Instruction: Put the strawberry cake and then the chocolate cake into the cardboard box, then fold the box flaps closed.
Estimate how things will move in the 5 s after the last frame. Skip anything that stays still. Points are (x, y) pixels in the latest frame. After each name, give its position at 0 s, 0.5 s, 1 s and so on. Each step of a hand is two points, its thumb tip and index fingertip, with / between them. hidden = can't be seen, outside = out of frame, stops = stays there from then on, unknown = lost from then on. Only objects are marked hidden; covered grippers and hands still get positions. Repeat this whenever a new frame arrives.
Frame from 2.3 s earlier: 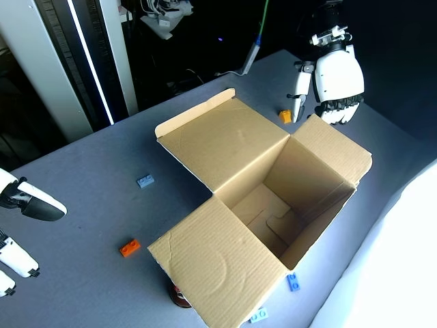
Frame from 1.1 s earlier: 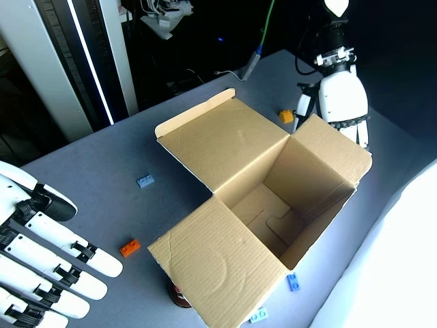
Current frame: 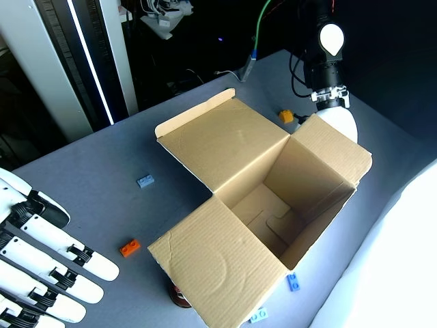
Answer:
strawberry cake: hidden hidden hidden hidden hidden hidden (317, 117) (318, 105) (315, 91) (310, 84) (305, 82)
right robot hand: (295, 150)/(321, 171) (298, 153)/(321, 172) (300, 153)/(318, 169) (300, 153)/(316, 167) (295, 147)/(315, 159) (294, 135)/(320, 146) (301, 118)/(326, 128) (305, 106)/(328, 121) (300, 95)/(318, 109) (293, 89)/(313, 102) (286, 88)/(307, 100)

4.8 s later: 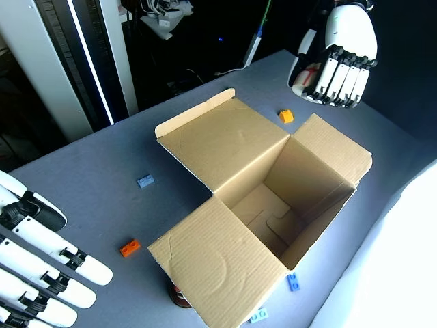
strawberry cake: (307, 81) (301, 84) (290, 94) (287, 104) (283, 112) (280, 118) (279, 125) (281, 131) (279, 159) (270, 212) (263, 209)
left robot hand: (66, 223)/(111, 279) (66, 223)/(112, 278) (63, 225)/(110, 279) (65, 224)/(111, 279) (65, 224)/(110, 280) (65, 224)/(109, 281) (65, 224)/(108, 280) (66, 223)/(109, 280) (66, 223)/(109, 280) (68, 222)/(111, 279) (66, 224)/(105, 287)
right robot hand: (289, 85)/(309, 98) (282, 92)/(302, 102) (272, 101)/(290, 115) (270, 110)/(288, 124) (267, 118)/(285, 132) (263, 124)/(282, 139) (261, 131)/(280, 147) (264, 138)/(282, 155) (261, 142)/(286, 171) (252, 143)/(287, 197) (247, 141)/(281, 197)

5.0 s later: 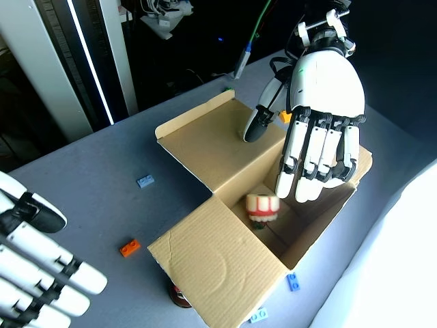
chocolate cake: (183, 292) (183, 292) (183, 292) (183, 292) hidden hidden hidden hidden (139, 303) (98, 327) (104, 312)
left robot hand: (66, 224)/(105, 287) (78, 249)/(111, 325) (127, 254)/(161, 327) (155, 259)/(194, 326) (172, 265)/(207, 319) (175, 269)/(205, 310) (173, 274)/(196, 308) (162, 278)/(180, 314) (150, 282)/(164, 321) (101, 324)/(109, 327) (113, 292)/(119, 327)
right robot hand: (247, 141)/(281, 197) (255, 135)/(291, 187) (285, 124)/(334, 169) (317, 112)/(377, 149) (319, 108)/(373, 141) (305, 109)/(352, 141) (299, 108)/(346, 138) (296, 107)/(342, 136) (293, 106)/(339, 133) (294, 103)/(341, 133) (298, 100)/(343, 134)

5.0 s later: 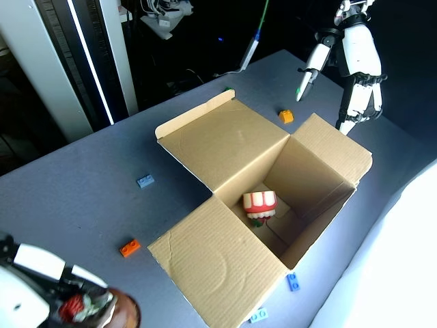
strawberry cake: (260, 207) (260, 207) (260, 207) (260, 207) hidden hidden hidden hidden hidden hidden (277, 206)
chocolate cake: (104, 312) (113, 299) (190, 236) hidden hidden hidden hidden hidden hidden hidden (239, 221)
left robot hand: (113, 292)/(119, 327) (123, 275)/(140, 327) (198, 215)/(233, 254) (250, 197)/(289, 221) (266, 184)/(305, 204) (272, 184)/(309, 204) (272, 177)/(322, 199) (268, 162)/(348, 197) (247, 173)/(310, 220) (222, 192)/(256, 250) (174, 236)/(185, 292)
right robot hand: (298, 100)/(343, 134) (296, 100)/(340, 133) (292, 98)/(336, 131) (294, 97)/(337, 131) (295, 97)/(339, 131) (291, 98)/(335, 129) (289, 98)/(335, 128) (289, 98)/(335, 128) (283, 93)/(319, 130) (276, 86)/(300, 133) (264, 85)/(282, 139)

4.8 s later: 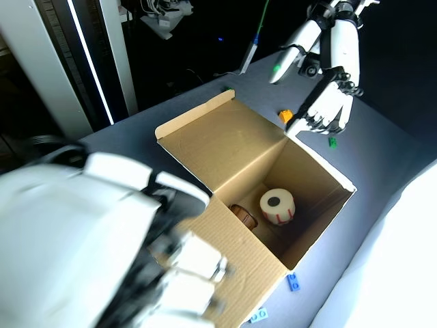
cardboard box: (252, 204) (251, 205) (251, 206) (250, 206) (250, 205) (256, 194) (259, 187) stops
left robot hand: (207, 203)/(224, 268) (124, 286)/(126, 327) (145, 264)/(152, 316) (165, 242)/(179, 289) (180, 224)/(202, 268) (197, 212)/(226, 270) (236, 186)/(266, 237) (242, 167)/(284, 212) (239, 165)/(286, 211) (240, 161)/(295, 208) (207, 197)/(231, 249)
right robot hand: (271, 83)/(288, 135) (254, 87)/(272, 145) (252, 100)/(269, 153) (250, 103)/(266, 154) (248, 103)/(263, 154) (266, 92)/(285, 148) (305, 90)/(325, 140) (306, 88)/(322, 132) (283, 85)/(295, 126) (259, 81)/(269, 121) (241, 79)/(254, 118)

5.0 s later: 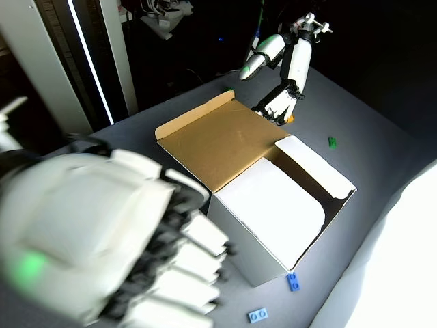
cardboard box: (259, 185) (258, 177) (265, 182) (272, 188) (278, 194) (281, 202) (283, 209) stops
left robot hand: (207, 197)/(231, 249) (134, 253)/(141, 313) (133, 252)/(139, 312) (131, 250)/(137, 310) (131, 249)/(136, 308) (132, 247)/(138, 306) (133, 246)/(140, 304) (134, 244)/(139, 301) stops
right robot hand: (241, 79)/(254, 118) (247, 68)/(265, 111) (257, 65)/(278, 113) (268, 62)/(290, 115) (276, 63)/(300, 119) (274, 77)/(296, 133) (274, 94)/(296, 150) (284, 122)/(307, 174) (265, 129)/(285, 181) (263, 124)/(281, 176) (269, 90)/(287, 146)

